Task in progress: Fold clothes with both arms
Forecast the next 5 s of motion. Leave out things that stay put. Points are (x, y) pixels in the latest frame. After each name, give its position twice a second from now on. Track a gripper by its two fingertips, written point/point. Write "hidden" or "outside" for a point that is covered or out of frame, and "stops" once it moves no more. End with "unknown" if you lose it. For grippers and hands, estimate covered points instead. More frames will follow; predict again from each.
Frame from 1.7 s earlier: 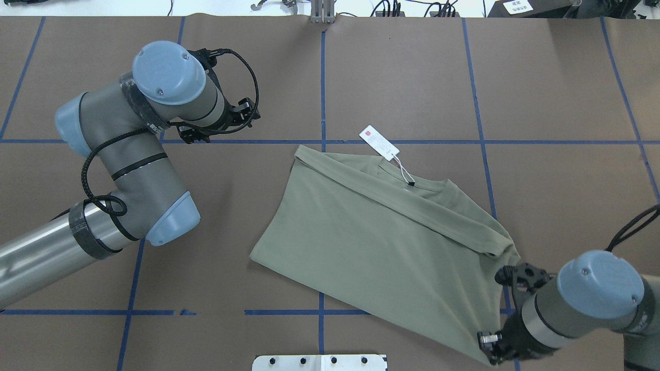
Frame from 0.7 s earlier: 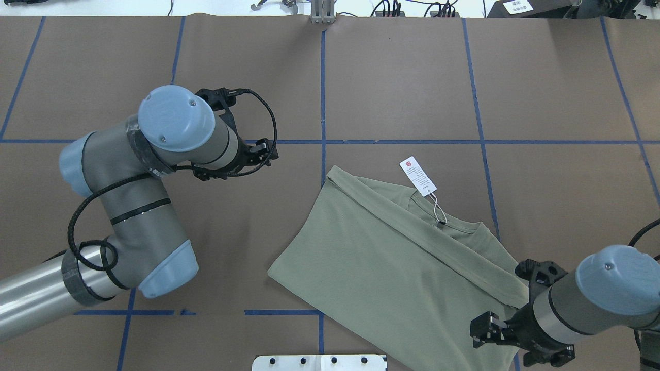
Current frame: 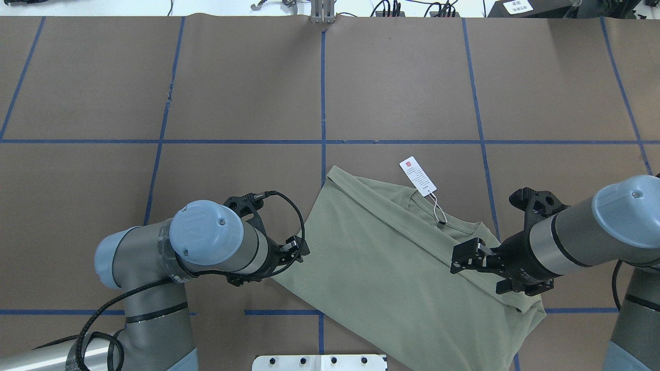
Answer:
olive green shirt: (409, 275) (409, 275) (409, 275) (408, 274) (400, 265) (377, 248) (337, 212) (323, 185) (320, 177) stops
robot's left gripper: (261, 273)/(299, 256) (264, 283)/(300, 266) (266, 278)/(297, 263) (280, 272)/(285, 269) (274, 243)/(275, 242) (256, 191)/(257, 190) (237, 124)/(238, 124) (259, 81)/(260, 81) (267, 64)/(276, 62) (243, 64)/(275, 56) (194, 83)/(231, 79)
robot's right gripper: (453, 271)/(495, 289) (448, 263)/(489, 282) (448, 262)/(489, 281) (448, 262)/(490, 281) (449, 259)/(490, 278) (450, 252)/(491, 272) (447, 250)/(488, 269) (444, 248)/(485, 268) (434, 245)/(474, 264) (404, 229)/(443, 244) (371, 221)/(413, 226)

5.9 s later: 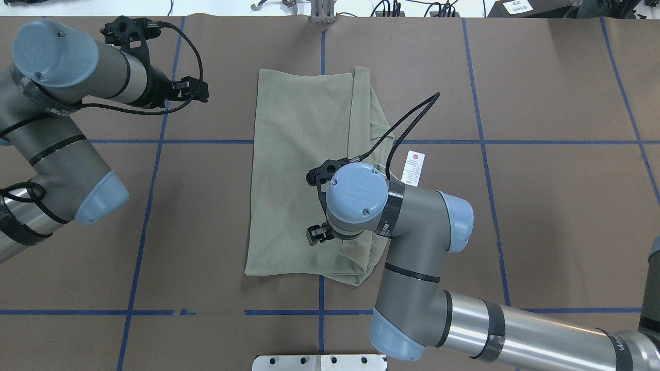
robot's left gripper: (166, 102)/(205, 98) (167, 105)/(205, 100) (167, 105)/(206, 100) (168, 105)/(207, 101) (170, 106)/(209, 102) (176, 111)/(215, 107) stops
robot's right gripper: (324, 238)/(361, 224) (326, 250)/(361, 233) (331, 252)/(366, 235) (339, 254)/(375, 237) (350, 254)/(385, 237) (387, 255)/(423, 238) (400, 250)/(438, 234) (353, 207)/(390, 193) (341, 176)/(371, 164) (340, 170)/(365, 160) (344, 174)/(364, 166)

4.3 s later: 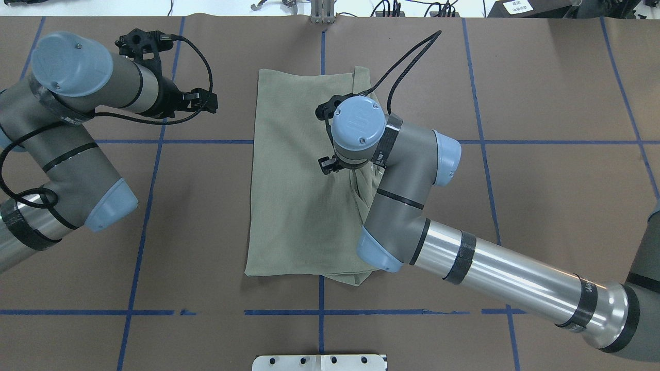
robot's right gripper: (337, 169)/(365, 158) (343, 172)/(366, 163) (344, 177)/(362, 170) (347, 179)/(360, 173) (353, 177)/(355, 176) (366, 177)/(367, 177) (378, 181)/(380, 180) (374, 182)/(383, 178) (374, 183)/(385, 178) (393, 181)/(393, 181) (413, 183)/(430, 177)

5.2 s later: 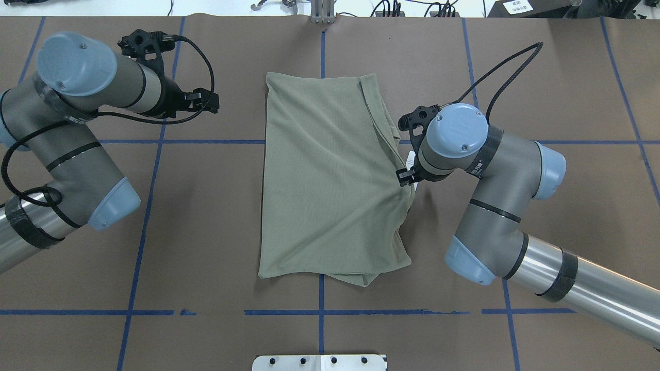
robot's left gripper: (177, 113)/(215, 109) (177, 112)/(215, 109) (178, 110)/(216, 106) (178, 108)/(217, 105) (180, 107)/(218, 103) (180, 105)/(218, 102) (180, 105)/(219, 101) (183, 103)/(222, 100) (192, 125)/(230, 114) (232, 207)/(267, 187) (252, 248)/(286, 231)
robot's right gripper: (409, 181)/(435, 172) (381, 156)/(416, 145) (365, 128)/(398, 115) (370, 125)/(402, 111) (375, 128)/(406, 113) (376, 129)/(407, 115) (392, 121)/(423, 106) (412, 114)/(442, 98) (392, 111)/(424, 97) (384, 133)/(419, 124) (380, 140)/(417, 134)

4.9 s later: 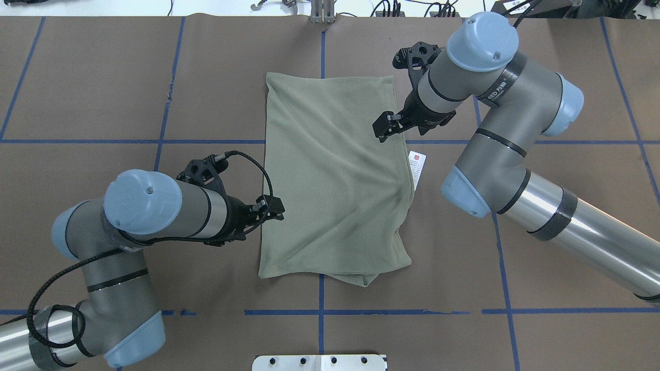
robot's left gripper: (250, 243)/(284, 226) (253, 256)/(285, 241) (258, 258)/(283, 246) (258, 262)/(282, 252) (261, 267)/(282, 258) (271, 263)/(272, 262) (261, 264)/(262, 264) stops
robot's right gripper: (380, 140)/(417, 134) (380, 142)/(417, 136) (381, 144)/(418, 138) (381, 144)/(418, 139) (381, 144)/(418, 138) (378, 144)/(416, 140) (359, 176)/(398, 177) (356, 245)/(395, 257) (371, 266)/(407, 284) (374, 275)/(411, 293) (374, 279)/(404, 293)

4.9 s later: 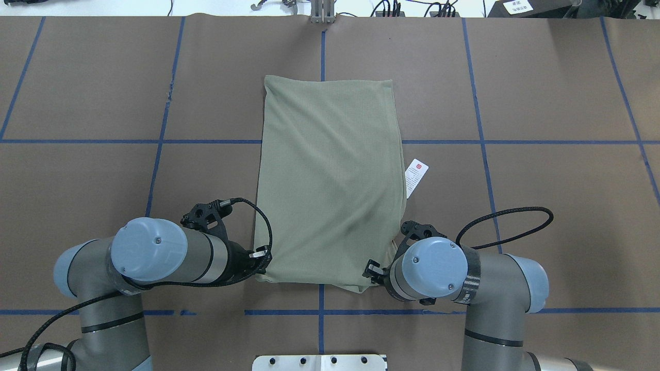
olive green shirt: (330, 181) (330, 181) (330, 181) (330, 181) (330, 182) (330, 183) (330, 184) (325, 205) (313, 252) (314, 226) (313, 208)
robot's left gripper: (262, 269)/(263, 268) (262, 269)/(263, 268) (262, 268)/(263, 268) (263, 268)/(264, 268) (262, 268)/(263, 268) (262, 268)/(263, 268) (264, 268)/(265, 267) (263, 304)/(264, 303) (251, 345)/(252, 344) (253, 273)/(255, 273) (252, 210)/(253, 209)
robot's right gripper: (375, 279)/(408, 294) (367, 270)/(401, 286) (367, 268)/(403, 285) (368, 270)/(402, 286) (371, 275)/(391, 285) (372, 276)/(377, 279) (368, 274)/(370, 275) (369, 295)/(371, 296) (368, 322)/(370, 323) (358, 256)/(361, 258) (348, 194)/(350, 195)

